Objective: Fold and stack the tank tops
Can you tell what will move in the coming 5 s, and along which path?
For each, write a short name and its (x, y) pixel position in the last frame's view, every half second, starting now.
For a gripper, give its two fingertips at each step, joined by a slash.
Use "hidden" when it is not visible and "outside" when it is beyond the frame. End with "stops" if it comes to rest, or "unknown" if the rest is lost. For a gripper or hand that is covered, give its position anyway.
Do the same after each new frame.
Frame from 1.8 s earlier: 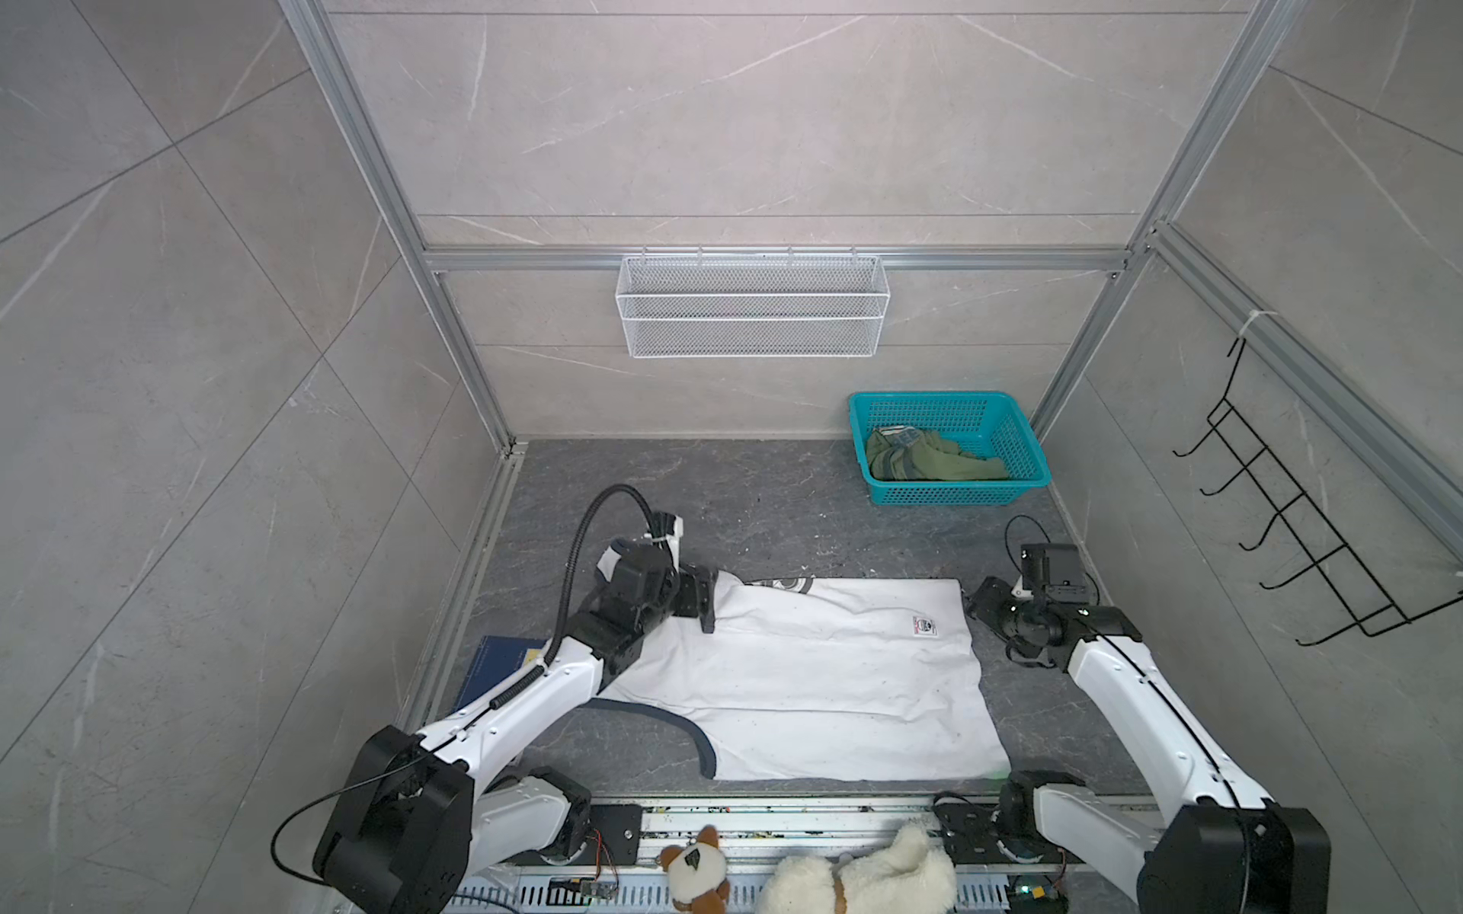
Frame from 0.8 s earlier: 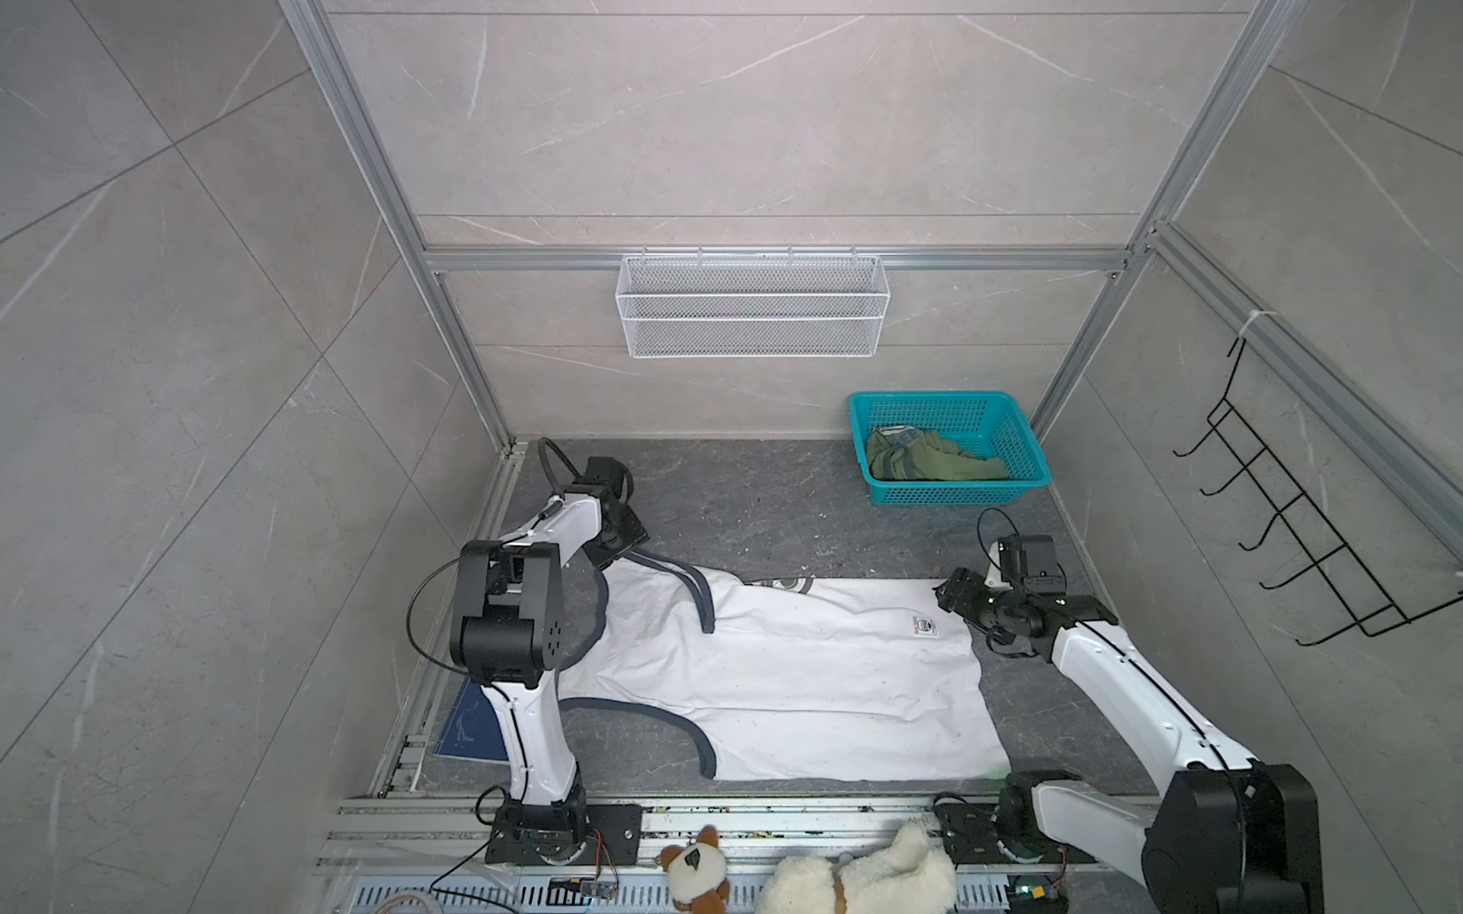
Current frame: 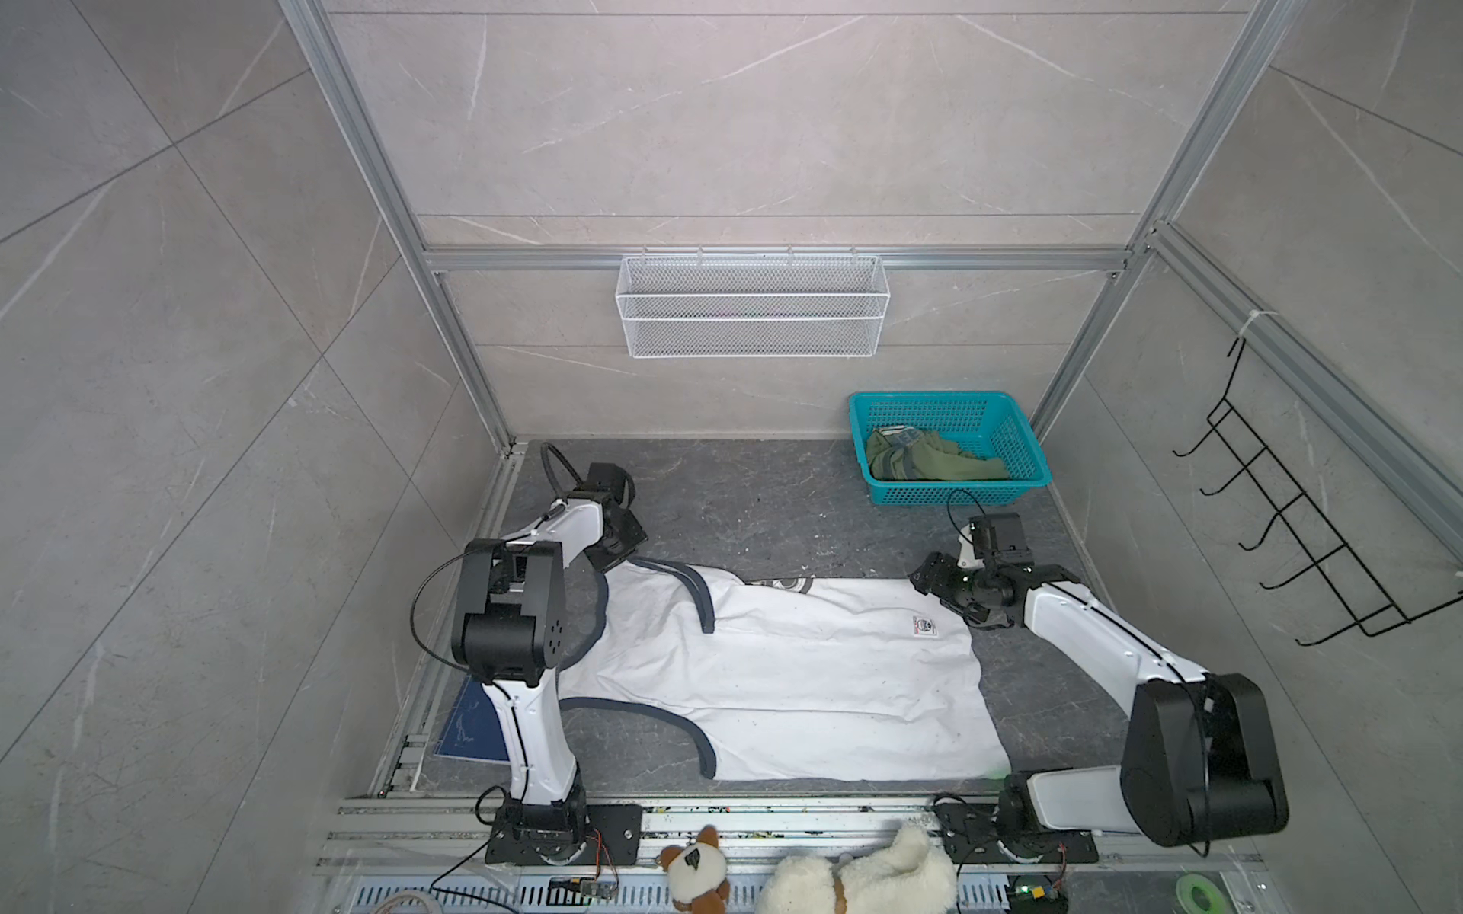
robot's left gripper: (626, 550)/(627, 550) (609, 546)/(609, 546) (594, 571)/(595, 571) (591, 567)/(598, 562) (569, 569)/(592, 550) (580, 589)/(596, 574) (589, 581)/(595, 575) (587, 578)/(589, 577) (580, 581)/(584, 578) stops
robot's right gripper: (912, 578)/(944, 597) (909, 578)/(936, 598) (921, 559)/(944, 580) (926, 552)/(953, 575) (864, 557)/(897, 569) (743, 616)/(776, 604) (715, 628)/(738, 611) (724, 631)/(725, 631) (716, 645)/(737, 628) (863, 558)/(893, 565) (896, 552)/(917, 567)

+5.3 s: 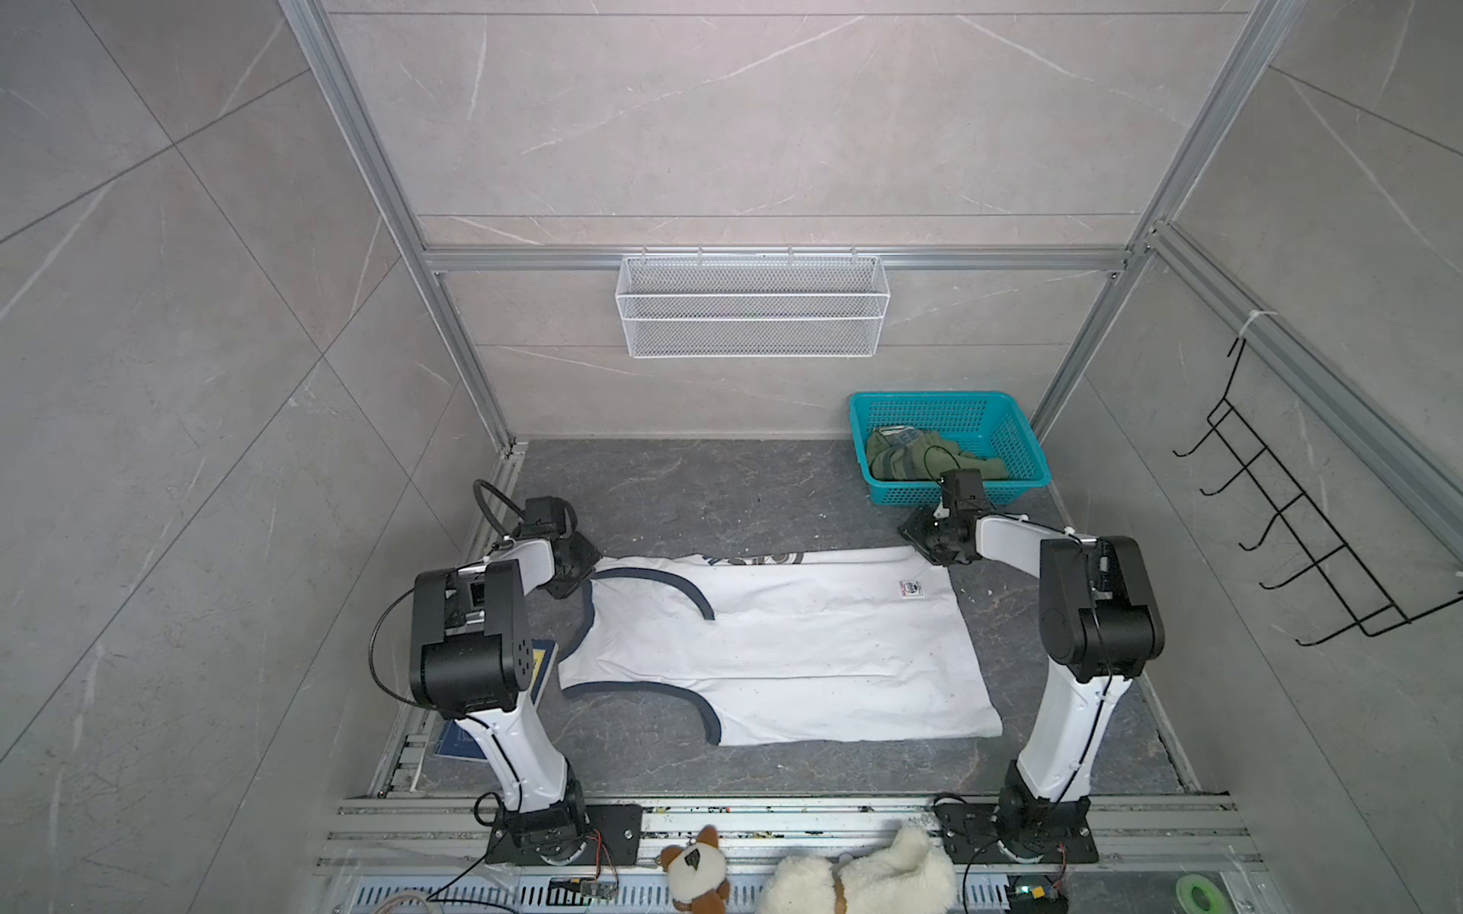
white tank top with navy trim: (786, 644) (779, 631) (779, 631) (779, 631) (779, 631) (779, 631) (779, 628) (777, 624) (776, 617) (773, 605) (768, 594)
robot's left gripper: (583, 566)/(584, 565) (584, 547)/(596, 536) (601, 558)/(626, 543) (672, 687)/(700, 681) (694, 717)/(717, 711) (704, 706)/(714, 704) (707, 692)/(709, 692) (699, 680)/(700, 679) (699, 688)/(700, 688) (729, 628)/(730, 628) (717, 588)/(719, 587)
robot's right gripper: (899, 531)/(916, 546) (898, 526)/(919, 543) (910, 536)/(938, 555) (918, 653)/(955, 672) (946, 696)/(986, 723) (954, 704)/(988, 733) (940, 719)/(967, 747) (937, 720)/(957, 741) (954, 700)/(958, 704) (953, 645)/(957, 648) (938, 593)/(942, 595)

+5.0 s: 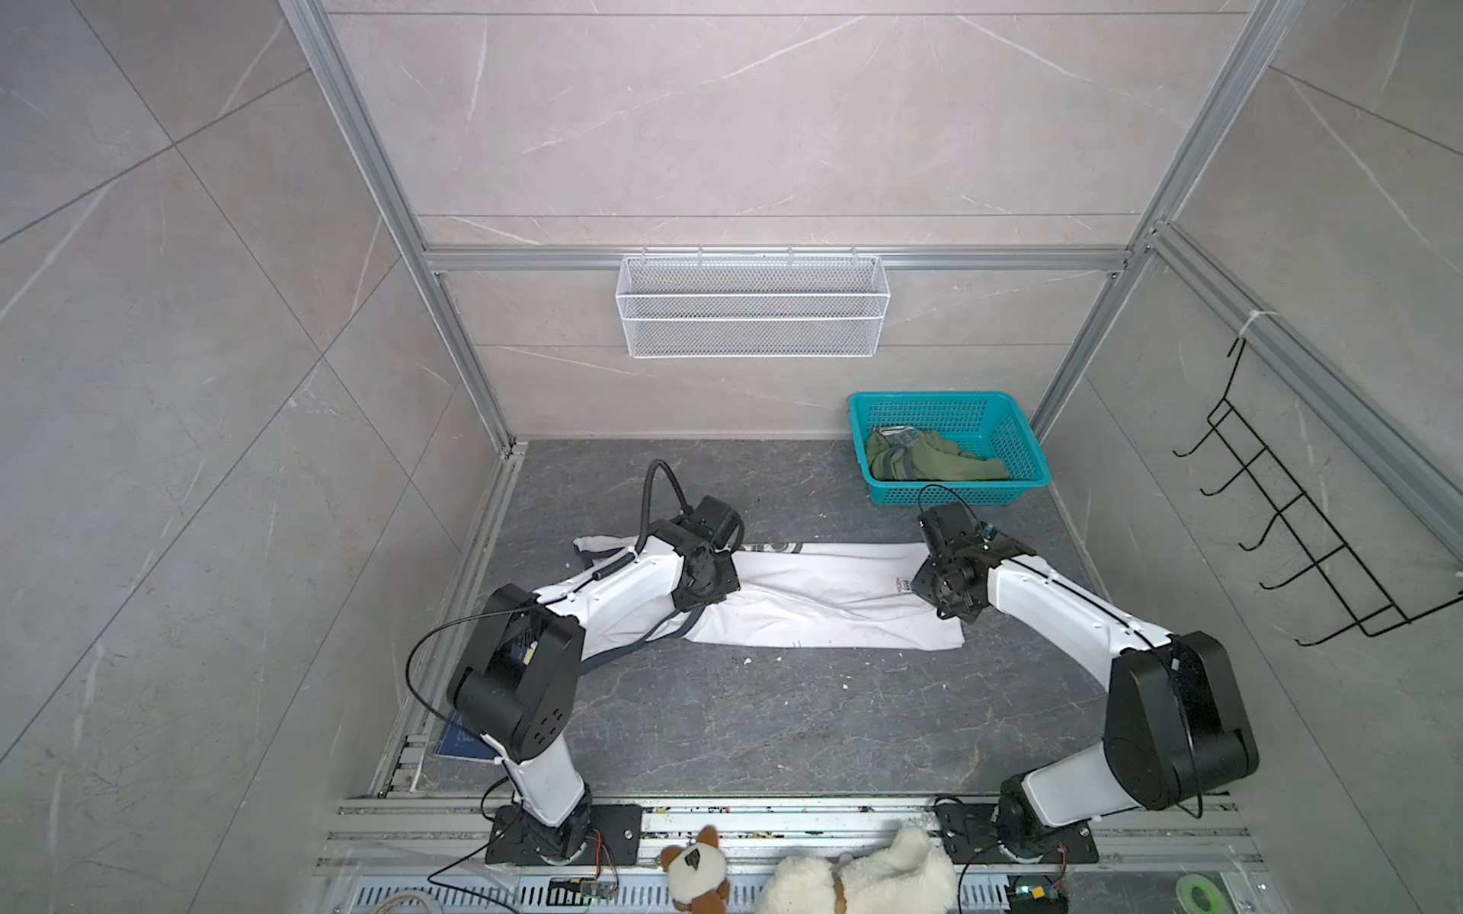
robot's left gripper: (718, 589)/(719, 588) (713, 579)/(723, 575) (684, 553)/(716, 544) (577, 661)/(607, 638) (571, 674)/(588, 655) (582, 656)/(585, 651) (565, 586)/(566, 585) (558, 614)/(558, 612) (553, 628)/(563, 610) (593, 608)/(611, 590) (579, 650)/(592, 633)
robot's right gripper: (938, 594)/(942, 597) (932, 588)/(949, 598) (932, 561)/(971, 579) (892, 571)/(930, 584) (890, 579)/(928, 591) (888, 585)/(926, 596) (889, 590)/(926, 603) (901, 595)/(937, 612) (905, 588)/(940, 606) (907, 577)/(943, 594) (906, 579)/(943, 595)

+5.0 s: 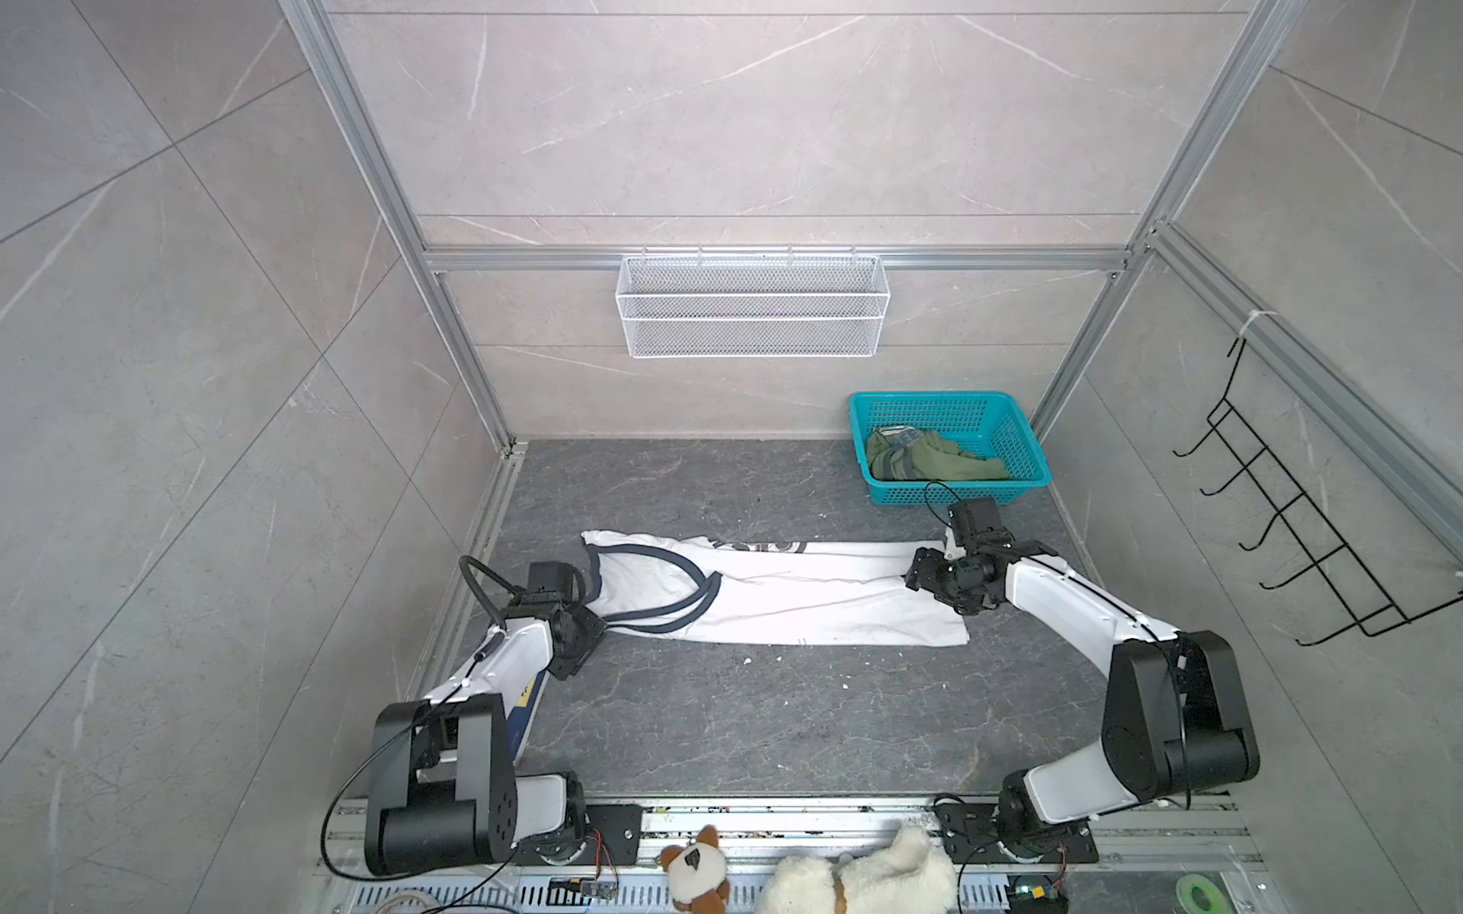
robot's left gripper: (579, 650)/(592, 633) (573, 592)/(582, 581) (550, 606)/(561, 593) (674, 567)/(693, 557) (719, 576)/(737, 568) (690, 552)/(707, 546) (701, 520)/(721, 517) (717, 518)/(745, 517) (700, 532)/(729, 525) (715, 524)/(741, 519) (745, 519)/(771, 519)
robot's right gripper: (906, 579)/(943, 595) (905, 580)/(942, 597) (913, 585)/(951, 601) (890, 564)/(927, 578) (892, 573)/(927, 586) (875, 592)/(906, 600) (839, 669)/(873, 674) (838, 620)/(876, 621) (829, 618)/(872, 609) (836, 641)/(873, 633) (780, 707)/(815, 696)

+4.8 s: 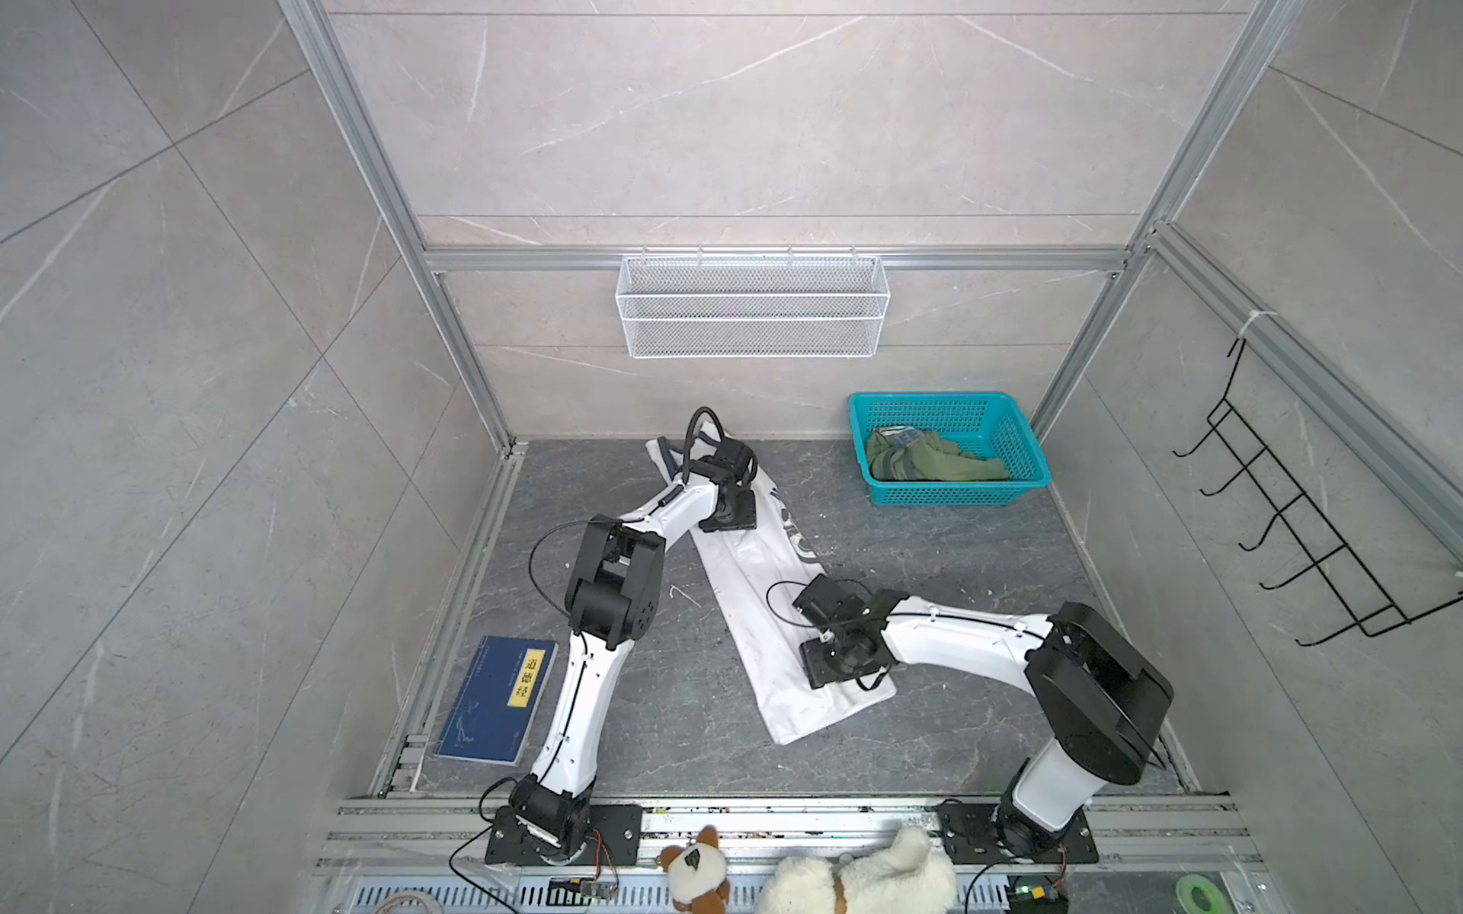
white tank top with navy trim: (768, 587) (770, 603) (770, 603) (771, 602) (772, 602) (773, 601) (774, 564) (773, 540) (772, 527) stops
robot's left gripper: (729, 519)/(755, 516) (761, 525)/(788, 527) (695, 536)/(733, 530) (677, 725)/(706, 715) (712, 741)/(731, 734) (723, 734)/(728, 732) (746, 615)/(748, 614) (738, 543)/(740, 542) (737, 512)/(740, 510) (738, 510)/(741, 508) (726, 509)/(743, 501)
robot's right gripper: (809, 675)/(843, 666) (763, 721)/(801, 710) (824, 698)/(864, 695) (825, 752)/(852, 758) (817, 755)/(832, 760) (827, 750)/(831, 751) (833, 635)/(836, 636) (832, 563)/(833, 564) (821, 533)/(823, 534) (819, 523)/(822, 524) (809, 516)/(829, 525)

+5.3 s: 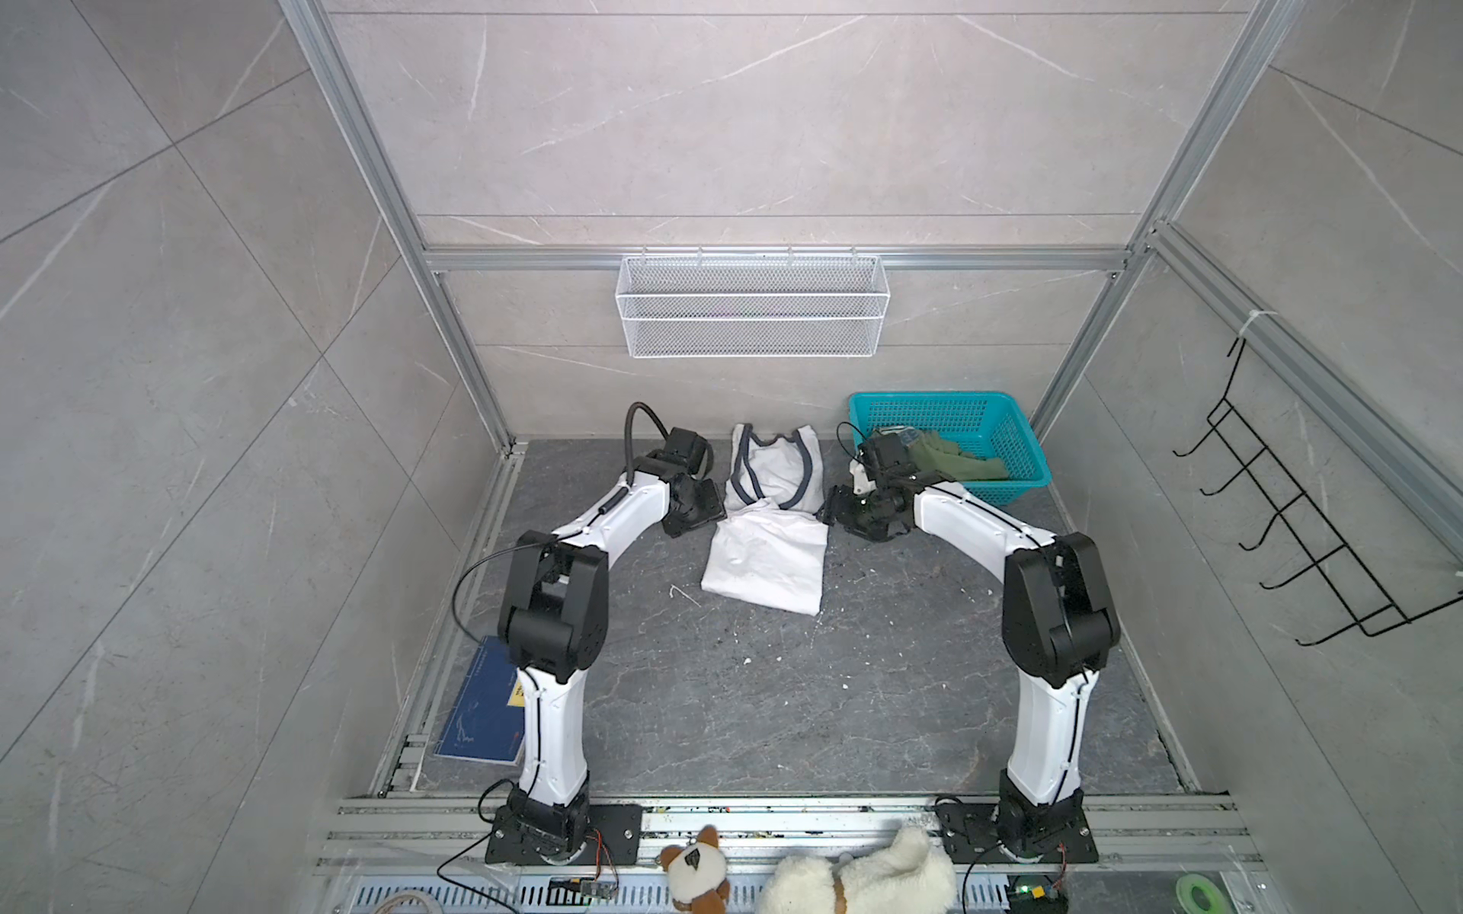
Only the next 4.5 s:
white tank top with navy trim: (770, 523) (770, 523) (770, 523) (770, 524) (772, 542) (777, 573) (781, 583) (779, 572) (776, 562) (775, 552)
robot's left gripper: (695, 520)/(722, 509) (690, 589)/(720, 579) (699, 587)/(726, 576) (707, 587)/(720, 581) (724, 609)/(726, 608) (733, 654)/(734, 653) (731, 651)/(732, 651) (725, 593)/(726, 592) (719, 539)/(720, 539) (723, 507)/(723, 506)
robot's right gripper: (817, 517)/(846, 527) (822, 594)/(850, 605) (807, 604)/(831, 619) (801, 607)/(810, 614) (824, 619)/(825, 620) (855, 655)/(855, 656) (863, 647)/(864, 648) (849, 606)/(850, 606) (836, 550)/(837, 551) (832, 521)/(833, 521)

